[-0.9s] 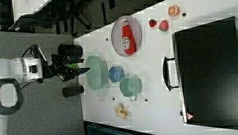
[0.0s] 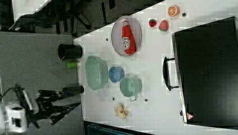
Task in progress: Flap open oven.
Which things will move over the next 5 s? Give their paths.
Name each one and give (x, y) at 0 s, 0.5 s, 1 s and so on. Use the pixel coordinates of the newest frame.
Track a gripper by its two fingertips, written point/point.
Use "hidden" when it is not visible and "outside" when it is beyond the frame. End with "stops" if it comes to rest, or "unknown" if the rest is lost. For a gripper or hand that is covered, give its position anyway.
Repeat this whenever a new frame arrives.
oven door with black handle: (176, 73) (176, 73) (176, 73) (176, 73) (176, 73) (176, 73) (176, 73) (174, 73) (171, 73) (169, 73) (169, 72)
robot gripper: (81, 103)/(77, 93) (97, 96)/(94, 89) (114, 88)/(110, 84) (136, 83)/(133, 81) (162, 79)/(159, 81) (167, 77)/(163, 79) (172, 74)/(168, 76) (169, 73)/(166, 75) (163, 72)/(161, 74) (160, 73)/(158, 73) (160, 75)/(159, 76)

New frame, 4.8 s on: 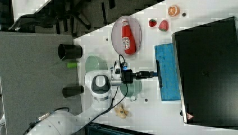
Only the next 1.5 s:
robot gripper: (159, 74)/(158, 75) (161, 77)/(160, 77) (147, 74)/(145, 73) (126, 68)/(124, 65)

